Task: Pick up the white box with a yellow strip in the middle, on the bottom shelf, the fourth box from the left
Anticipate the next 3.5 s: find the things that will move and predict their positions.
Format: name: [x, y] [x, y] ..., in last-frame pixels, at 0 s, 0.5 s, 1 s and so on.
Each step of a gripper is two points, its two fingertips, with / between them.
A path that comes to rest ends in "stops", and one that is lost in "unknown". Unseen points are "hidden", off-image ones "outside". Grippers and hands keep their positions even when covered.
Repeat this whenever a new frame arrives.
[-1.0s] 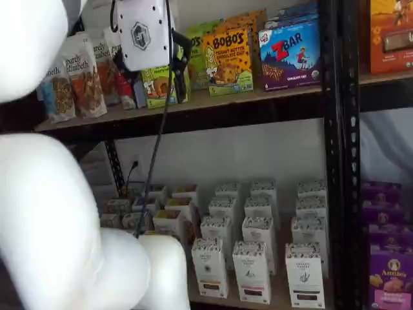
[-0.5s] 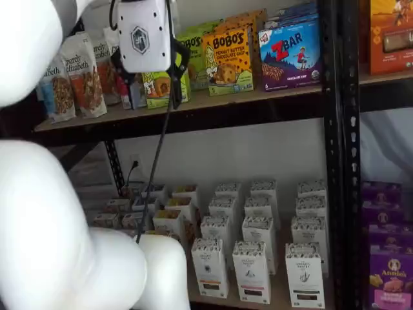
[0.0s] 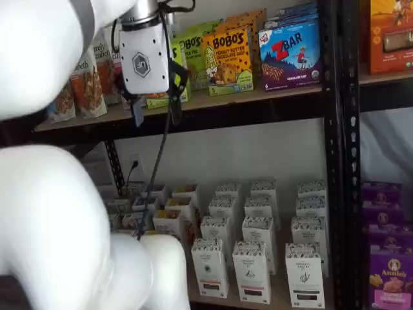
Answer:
gripper: [140, 118]/[176, 118] [145, 140]/[177, 139] [147, 162]/[176, 159] [150, 185]/[177, 184] [161, 199]/[186, 198] [165, 212]/[189, 212] [169, 220]/[192, 220] [175, 228]/[198, 229]

